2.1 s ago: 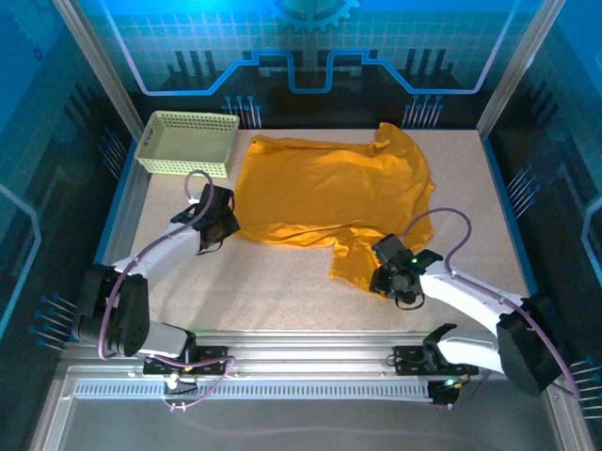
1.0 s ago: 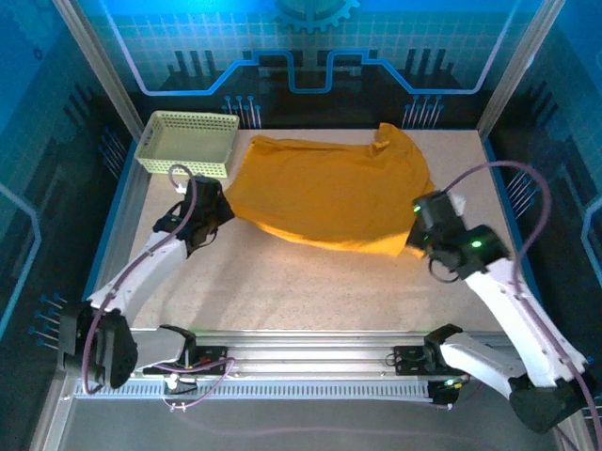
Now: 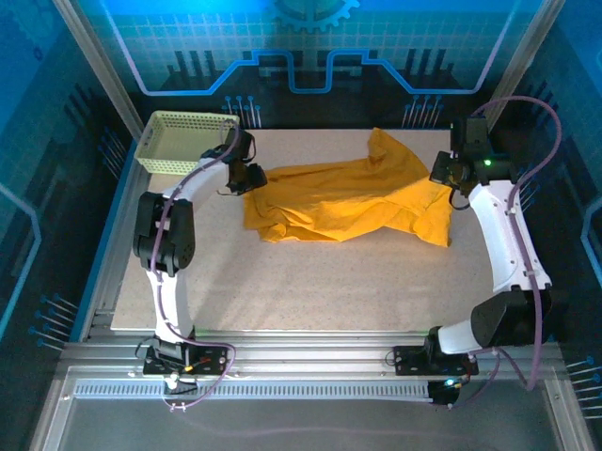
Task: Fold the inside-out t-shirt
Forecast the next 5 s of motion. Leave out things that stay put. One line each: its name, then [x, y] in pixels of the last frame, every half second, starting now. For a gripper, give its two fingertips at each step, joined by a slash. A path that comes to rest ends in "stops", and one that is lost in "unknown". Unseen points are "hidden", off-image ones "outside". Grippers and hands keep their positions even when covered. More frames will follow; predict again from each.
yellow t-shirt: [356, 195] [356, 195] [356, 195] [356, 195] [356, 195] [340, 167] [373, 171] [345, 203] [352, 75] [365, 115] [340, 195]
robot's left gripper: [249, 187]/[260, 183] [247, 200]/[260, 193] [255, 206]/[265, 198] [259, 199]/[265, 194] [262, 191]/[262, 191] [216, 127]/[217, 127] [185, 116]/[185, 116] [229, 82]/[229, 82] [195, 19]/[195, 19] [214, 97]/[214, 97] [219, 203]/[219, 203]
robot's right gripper: [450, 172]/[451, 173] [449, 173]/[450, 173] [449, 172]/[450, 173] [449, 172]/[450, 173] [449, 172]/[450, 173] [491, 127]/[492, 127] [575, 112]/[576, 112] [484, 60]/[485, 60] outside [481, 87]/[482, 87] [449, 215]/[450, 216]

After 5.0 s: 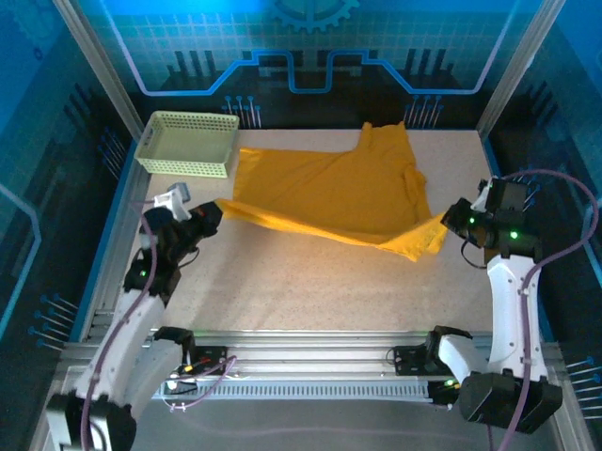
yellow t-shirt: [340, 195] [334, 219] [334, 219] [335, 216] [335, 215] [334, 215] [332, 214] stops
robot's left gripper: [219, 203]/[219, 203] [211, 249]/[211, 249] [217, 245]/[217, 245] [222, 224]/[222, 224] [221, 224]/[223, 222] [223, 221]/[243, 210] [236, 252]/[254, 241] [228, 248]/[247, 234] [228, 248]/[247, 234] [225, 249]/[245, 235] [222, 251]/[244, 237]
robot's right gripper: [449, 214]/[450, 215] [451, 257]/[451, 257] [442, 235]/[442, 235] [425, 209]/[426, 209] [421, 201]/[424, 202] [413, 206]/[432, 213] [404, 243]/[420, 250] [418, 232]/[433, 239] [408, 263]/[417, 267] [424, 246]/[429, 248] [404, 243]/[417, 246]

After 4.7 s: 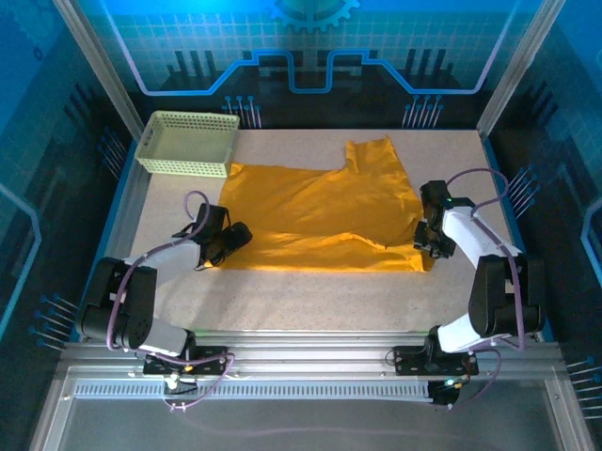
yellow t-shirt: [328, 215] [329, 216] [331, 216] [331, 216] [334, 219] [343, 226] [348, 230] [356, 232] stops
robot's left gripper: [224, 250]/[245, 236] [221, 250]/[243, 236] [222, 252]/[245, 237] [249, 220]/[273, 208] [255, 243]/[279, 231] [265, 245]/[290, 233] [255, 206]/[278, 191] [264, 211]/[287, 197] [249, 175]/[275, 163] [247, 185]/[269, 178] [253, 183]/[259, 181]
robot's right gripper: [424, 247]/[438, 252] [392, 257]/[405, 261] [414, 258]/[426, 267] [385, 219]/[402, 225] [397, 237]/[412, 246] [418, 228]/[435, 238] [390, 183]/[406, 191] [420, 202]/[433, 213] [413, 175]/[429, 184] [406, 159]/[423, 166] [402, 151]/[421, 159]

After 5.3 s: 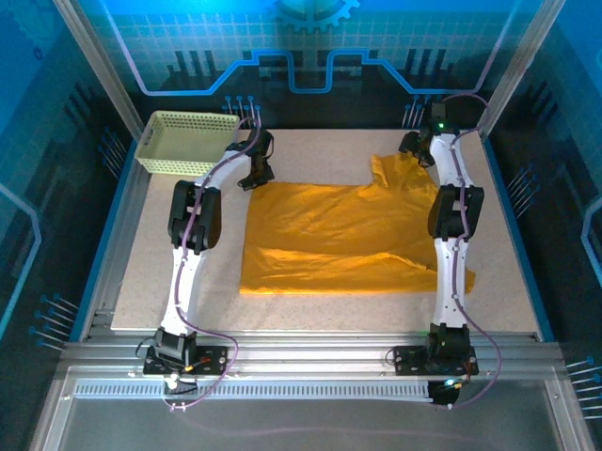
yellow t-shirt: [358, 234] [358, 231] [357, 228] [358, 220] [357, 223] [356, 234] [357, 243] stops
robot's left gripper: [256, 183]/[258, 183] [257, 186]/[257, 186] [249, 180]/[249, 180] [247, 171]/[248, 171] [247, 170]/[247, 170] [241, 195]/[241, 195] [251, 213]/[251, 213] [241, 231]/[242, 231] [235, 248]/[248, 241] [260, 218]/[280, 210] [253, 232]/[270, 222]
robot's right gripper: [404, 150]/[422, 157] [407, 151]/[415, 155] [418, 143]/[418, 144] [423, 121]/[424, 122] [429, 133]/[429, 133] [448, 173]/[448, 173] [463, 225]/[463, 225] [462, 241]/[462, 241] [453, 249]/[464, 265] [418, 215]/[435, 229] [416, 222]/[430, 236]

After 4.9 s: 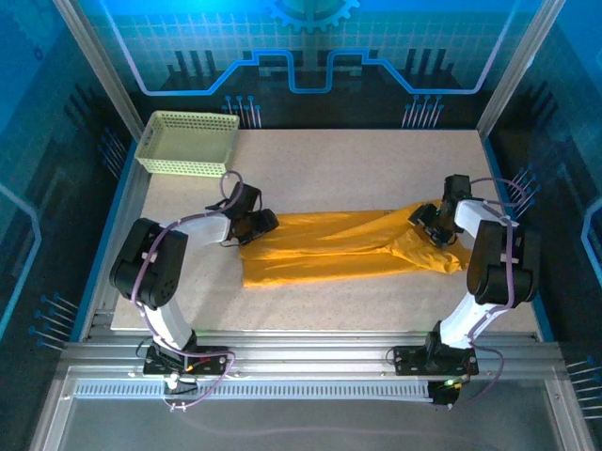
yellow t-shirt: [357, 242] [354, 242] [350, 240] [338, 232] [338, 232] [338, 232] [338, 232] [335, 232] [332, 232] [329, 232] [340, 232]
robot's left gripper: [255, 234]/[272, 225] [263, 221]/[284, 212] [266, 232]/[286, 223] [248, 224]/[271, 213] [252, 232]/[277, 221] [250, 232]/[276, 222] [248, 234]/[272, 222] [242, 232]/[267, 219] stops
robot's right gripper: [414, 223]/[428, 238] [413, 194]/[430, 206] [415, 197]/[430, 208] [416, 185]/[439, 199] [414, 211]/[442, 223] [413, 219]/[436, 226] [413, 218]/[423, 222] [414, 210]/[441, 216] [407, 208]/[428, 213] [413, 214]/[414, 214] [434, 211]/[434, 211]

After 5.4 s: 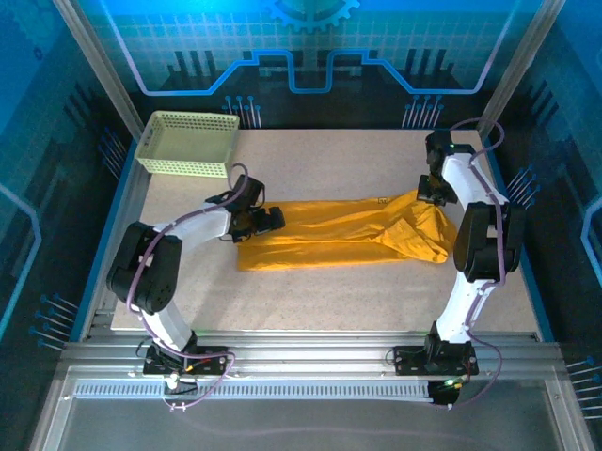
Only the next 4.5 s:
yellow t-shirt: [348, 232] [372, 227] [371, 228] [364, 229] [358, 231] [350, 235] [340, 239] [328, 242] stops
robot's left gripper: [249, 233]/[277, 224] [278, 245]/[308, 241] [254, 230]/[281, 223] [273, 245]/[289, 242] [291, 251]/[304, 250] [296, 250]/[307, 248] [293, 251]/[304, 249] [253, 259]/[271, 251] [257, 217]/[276, 207] [269, 218]/[282, 212]
robot's right gripper: [435, 203]/[436, 203] [447, 185]/[448, 185] [439, 178]/[440, 178] [410, 180]/[411, 180] [372, 190]/[373, 190] [334, 205]/[334, 205] [307, 215]/[307, 215] [290, 219]/[304, 218] [307, 235]/[327, 231] [305, 237]/[319, 234]

